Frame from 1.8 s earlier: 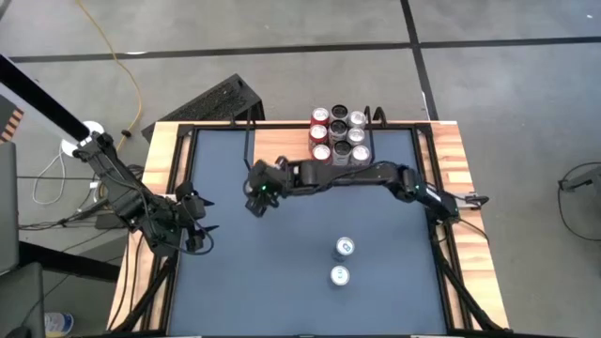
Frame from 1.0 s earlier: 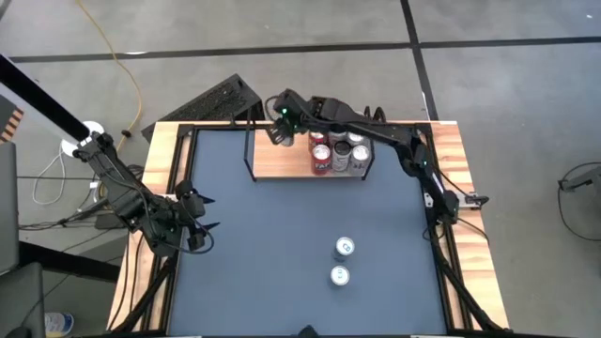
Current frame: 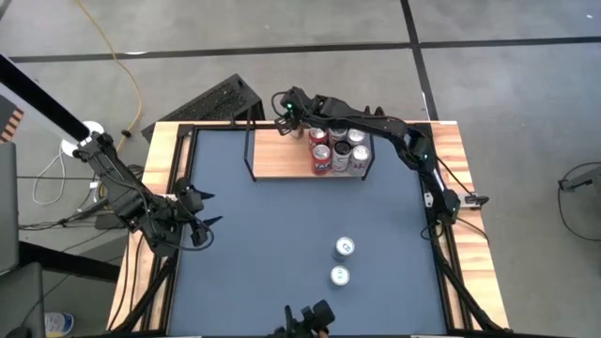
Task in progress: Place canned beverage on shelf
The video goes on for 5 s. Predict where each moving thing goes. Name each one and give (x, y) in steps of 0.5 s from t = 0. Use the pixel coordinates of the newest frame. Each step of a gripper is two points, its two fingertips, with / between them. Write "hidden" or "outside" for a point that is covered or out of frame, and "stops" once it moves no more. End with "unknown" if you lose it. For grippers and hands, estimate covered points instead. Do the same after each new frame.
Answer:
robot's right gripper: (288, 116)/(299, 111) (290, 118)/(300, 114) (291, 119)/(302, 114) (292, 120)/(304, 115) (291, 118)/(305, 111) (291, 111)/(304, 104) (328, 127)/(340, 115) (356, 204)/(367, 189) (344, 252)/(353, 234) (339, 251)/(350, 236) (341, 246)/(355, 234)

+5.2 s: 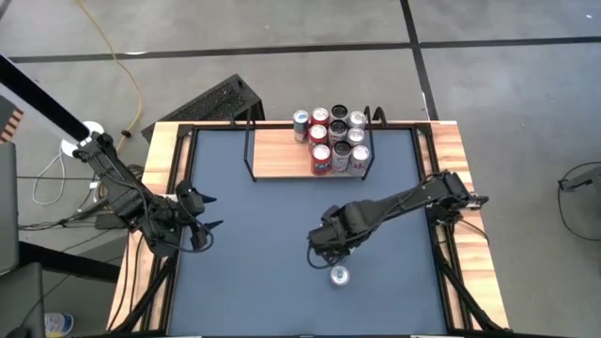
slim blue and silver can: (344, 249) hidden hidden hidden hidden hidden hidden hidden hidden hidden (296, 150)
robot's right gripper: (342, 247)/(356, 234) (342, 243)/(357, 232) (340, 243)/(355, 233) (341, 246)/(356, 236) (339, 253)/(354, 242) (340, 251)/(354, 240) (339, 253)/(353, 241) (342, 252)/(352, 243) (344, 245)/(351, 236) (324, 201)/(328, 190) (300, 144)/(305, 134)

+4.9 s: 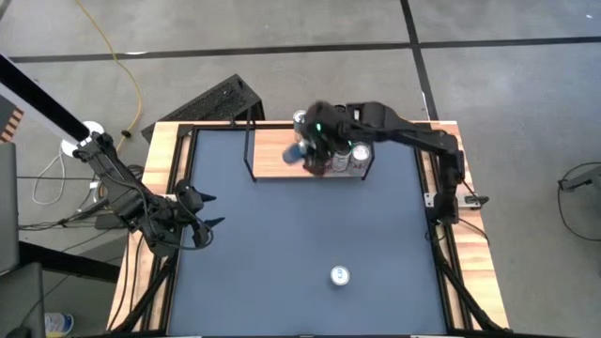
slim blue and silver can: (297, 152) (295, 143) (300, 139) (302, 140) (304, 144) (304, 142) stops
robot's left gripper: (218, 199)/(225, 218) (218, 195)/(226, 213) (218, 187)/(228, 204) stops
robot's right gripper: (305, 154)/(310, 144) (297, 139)/(301, 130) (304, 140)/(306, 131) (305, 141)/(308, 130) (303, 141)/(307, 127) (302, 125)/(306, 111) (326, 152)/(333, 137) (306, 156)/(310, 144) (307, 139)/(307, 139) (308, 132)/(308, 132) (335, 191)/(336, 187)

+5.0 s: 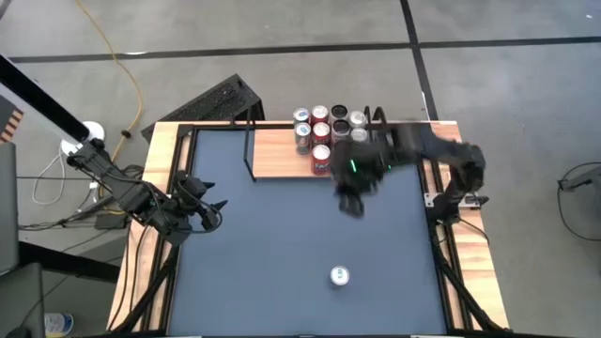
robot's right gripper: (335, 191)/(336, 187) (341, 277)/(347, 254) (337, 291)/(341, 268) (335, 281)/(339, 259) (347, 275)/(348, 254) (343, 269)/(344, 247) (342, 275)/(344, 252) (342, 285)/(342, 262) (338, 291)/(338, 269) stops

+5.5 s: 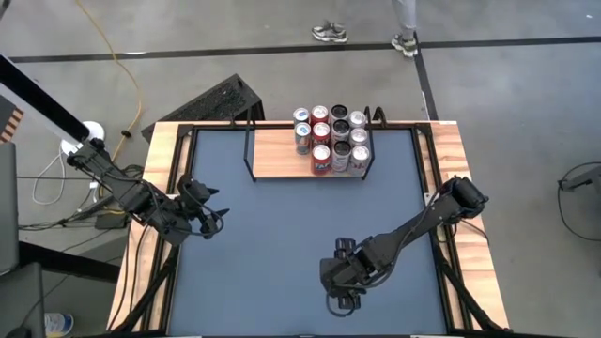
slim blue and silver can: hidden hidden hidden hidden (308, 203) (298, 177) (298, 161) (301, 151) (303, 158) stops
robot's right gripper: (337, 291)/(337, 270) (338, 290)/(338, 270) (338, 287)/(338, 273) (338, 276)/(338, 262) (319, 232)/(318, 218) (300, 181)/(302, 169) (296, 164)/(298, 153) (302, 154)/(305, 144) (303, 162)/(305, 151) (301, 161)/(303, 147) (296, 146)/(299, 130)

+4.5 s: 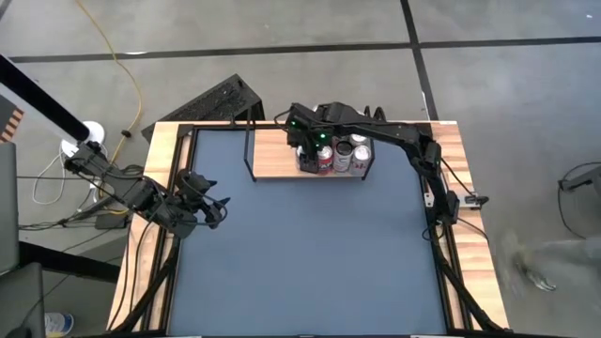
robot's left gripper: (219, 183)/(231, 198) (219, 183)/(231, 198) (222, 184)/(233, 201) (226, 183)/(235, 201) (228, 179)/(234, 199) (227, 182)/(231, 203) (214, 174)/(214, 196) (200, 155)/(200, 176) (186, 141)/(188, 159) (196, 153)/(200, 169) (206, 165)/(211, 179)
robot's right gripper: (301, 161)/(303, 147) (296, 146)/(299, 130) (328, 127)/(335, 109) (376, 124)/(386, 108) (377, 154)/(389, 143) (357, 178)/(366, 164) (376, 173)/(386, 157) (386, 169)/(396, 153) (402, 159)/(411, 143) (399, 164)/(409, 153) (392, 173)/(402, 165)

